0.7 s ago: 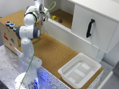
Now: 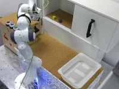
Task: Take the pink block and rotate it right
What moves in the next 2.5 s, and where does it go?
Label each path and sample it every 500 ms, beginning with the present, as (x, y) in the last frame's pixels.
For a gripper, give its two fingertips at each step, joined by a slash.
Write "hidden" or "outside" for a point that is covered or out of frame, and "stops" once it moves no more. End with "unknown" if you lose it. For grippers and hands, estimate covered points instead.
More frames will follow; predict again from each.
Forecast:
gripper: (38, 20)/(32, 18) (33, 19)/(27, 18) (31, 19)/(25, 20) (31, 19)/(25, 21) (31, 19)/(25, 22) (30, 19)/(27, 21)

